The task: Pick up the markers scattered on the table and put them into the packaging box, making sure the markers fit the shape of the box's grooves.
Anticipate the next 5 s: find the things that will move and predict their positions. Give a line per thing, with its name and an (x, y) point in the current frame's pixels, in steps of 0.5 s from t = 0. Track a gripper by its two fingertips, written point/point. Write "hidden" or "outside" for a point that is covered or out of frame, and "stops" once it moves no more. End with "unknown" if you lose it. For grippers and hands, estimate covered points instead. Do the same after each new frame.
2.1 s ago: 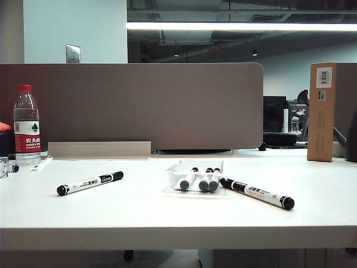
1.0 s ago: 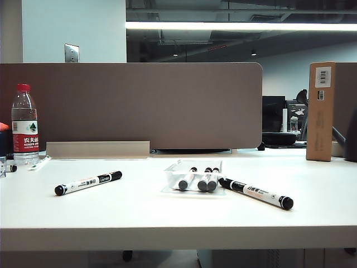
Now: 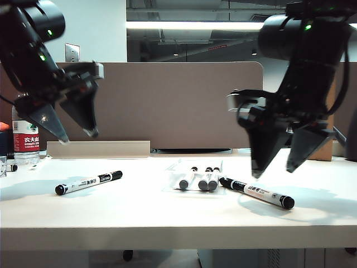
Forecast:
white marker with black cap: (89, 183) (89, 183) (89, 183) (94, 183) (118, 156) (142, 129) (169, 116) (178, 139) (183, 145) (179, 158) (181, 178)
white marker with black cap: (257, 193) (257, 193) (257, 193) (268, 190) (253, 163) (238, 136) (215, 131) (214, 147) (213, 149) (213, 150) (211, 158)
robot's left gripper: (64, 141)/(93, 138) (69, 182)/(98, 181) (81, 186)/(103, 185) (88, 188)/(91, 188) (91, 188)/(94, 187) (129, 143)/(132, 141) (171, 117)/(173, 113) (182, 141)/(184, 137) (181, 147)/(184, 143) (175, 160)/(182, 151) (175, 160)/(183, 150)
robot's right gripper: (256, 178)/(290, 173) (250, 202)/(283, 193) (253, 203)/(286, 192) (272, 198)/(278, 196) (278, 195)/(282, 194) (257, 152)/(262, 153) (208, 139)/(212, 143) (208, 147)/(211, 151) (208, 150)/(212, 153) (208, 150)/(212, 153) (206, 160)/(210, 164)

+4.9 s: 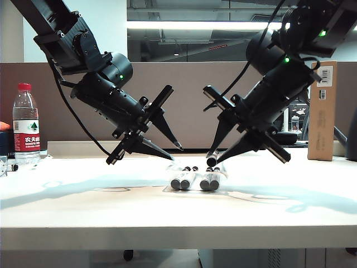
white marker with black cap: (213, 158) (203, 162) (199, 175) (197, 179) stops
robot's left gripper: (175, 160)/(183, 150) (155, 156)/(163, 146) (152, 155)/(159, 145) (132, 139)/(133, 138) (64, 67)/(66, 66) outside outside outside outside outside outside
robot's right gripper: (208, 159)/(212, 162) (198, 161)/(201, 165) (190, 153)/(199, 163) (224, 141)/(226, 143) (282, 81)/(285, 83) (337, 40)/(339, 42) (340, 30)/(343, 31) stops

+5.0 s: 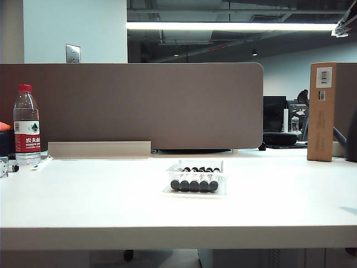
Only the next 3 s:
robot's right gripper: (340, 30)/(343, 31) (340, 30)/(342, 31) (340, 30)/(342, 31) outside outside outside outside

